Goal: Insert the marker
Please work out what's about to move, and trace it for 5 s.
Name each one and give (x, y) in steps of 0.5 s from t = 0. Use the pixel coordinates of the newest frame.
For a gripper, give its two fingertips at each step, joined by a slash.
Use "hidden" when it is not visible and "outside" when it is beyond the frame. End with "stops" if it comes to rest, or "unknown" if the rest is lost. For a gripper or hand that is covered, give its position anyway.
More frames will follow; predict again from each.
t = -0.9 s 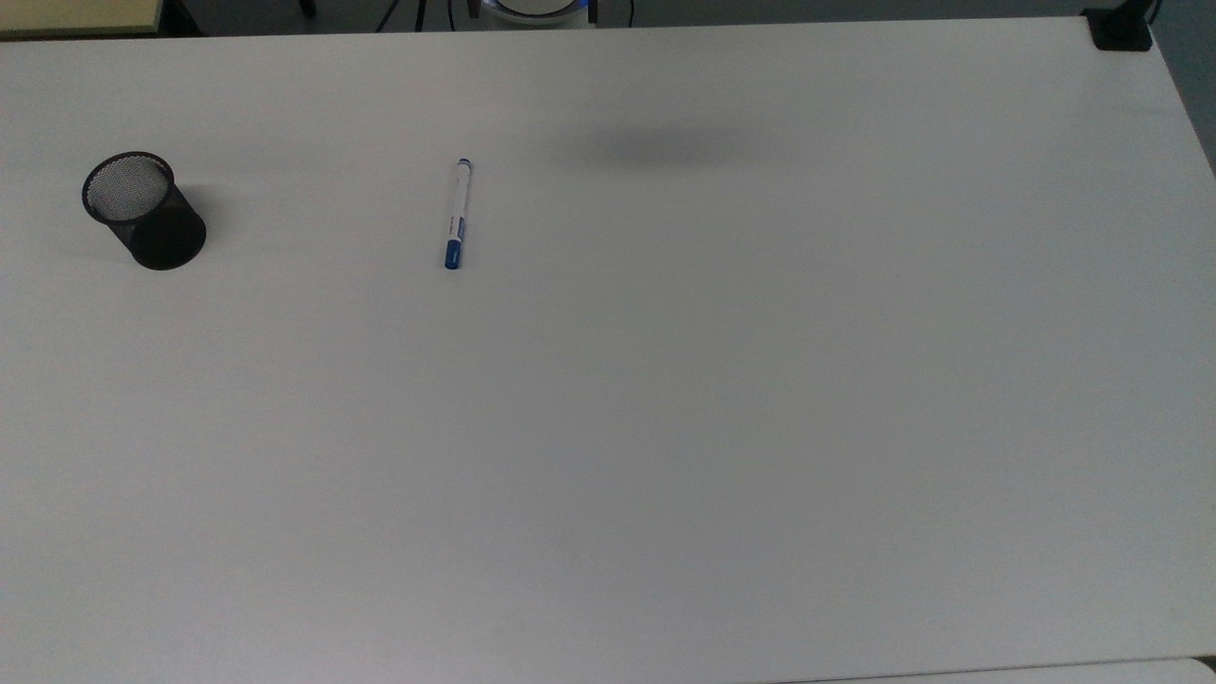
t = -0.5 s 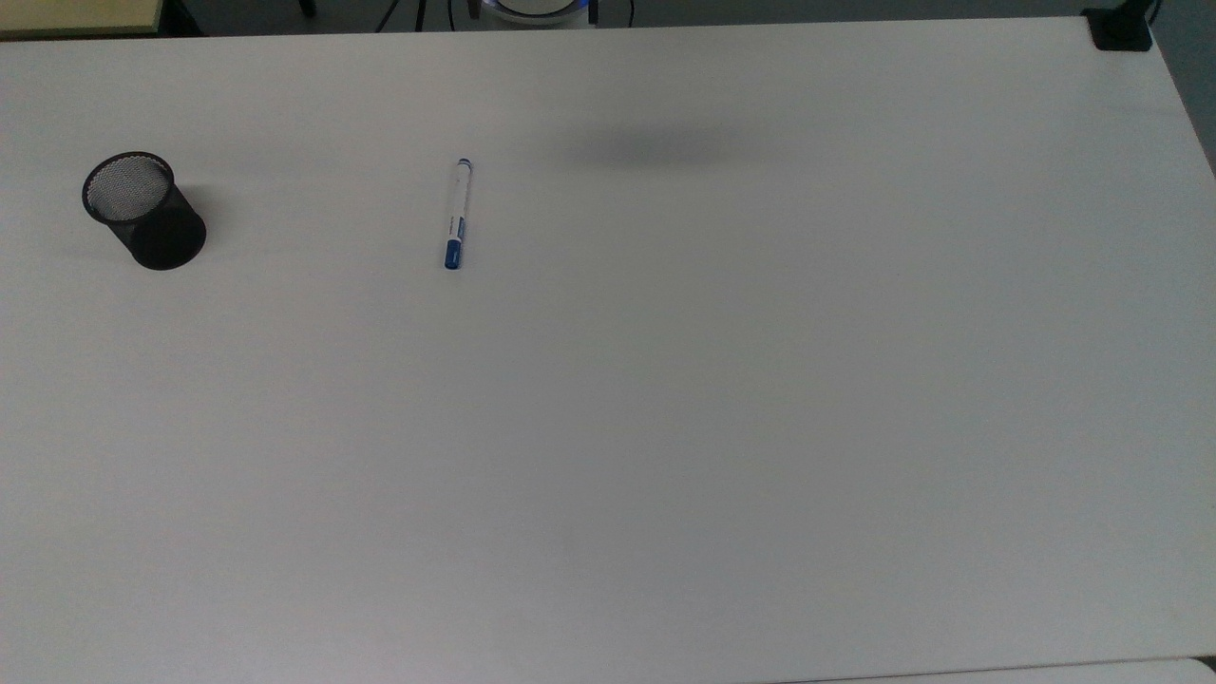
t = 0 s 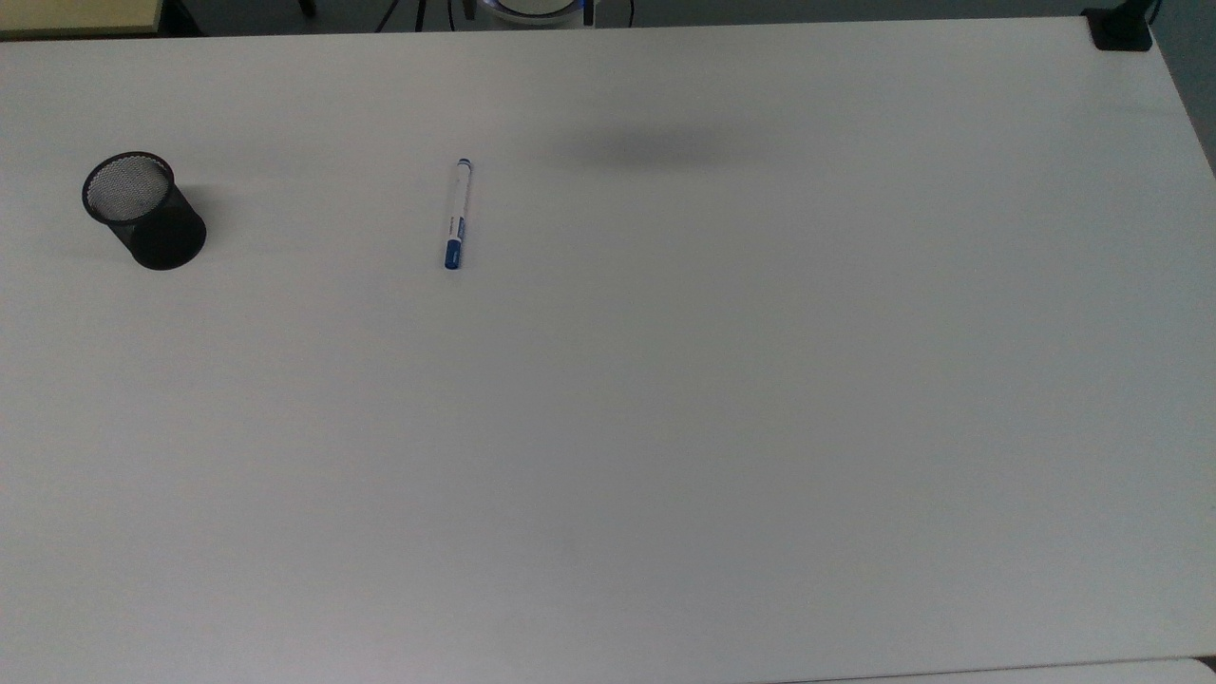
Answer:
blue and white marker: (458, 215) (458, 215) (458, 215) (458, 215) (458, 215) (457, 217) (435, 220) (354, 203) (210, 184) (97, 168) (75, 179)
gripper: (474, 9)/(582, 12) (415, 39)/(515, 43) (380, 119)/(468, 128) (398, 194)/(476, 201) (433, 234)/(467, 236) (453, 245)/(469, 246) (444, 258)/(458, 259) (337, 226)/(353, 229) (176, 207)/(192, 212) (64, 178)/(79, 185) (43, 188)/(57, 196)

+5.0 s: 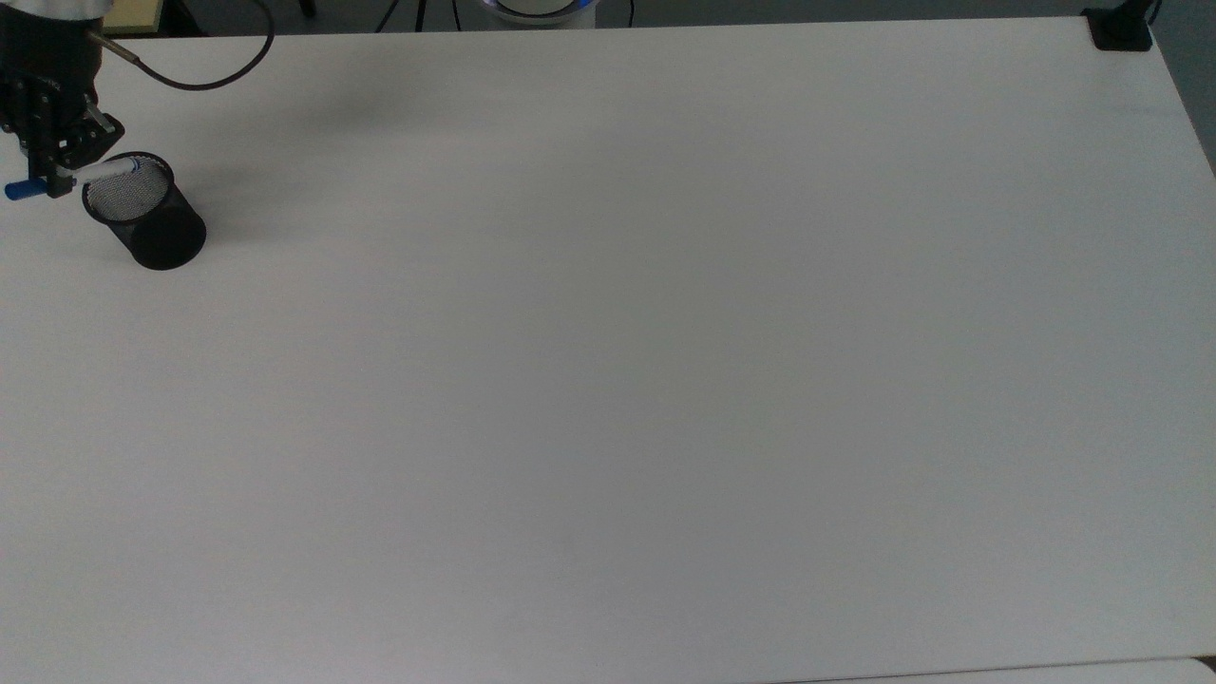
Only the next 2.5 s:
blue and white marker: (74, 179) (143, 213) stops
gripper: (43, 188)/(57, 196) (45, 191)/(82, 211) (177, 241)/(266, 271) (413, 202)/(510, 211) (469, 89)/(572, 91) (446, 50)/(550, 56)

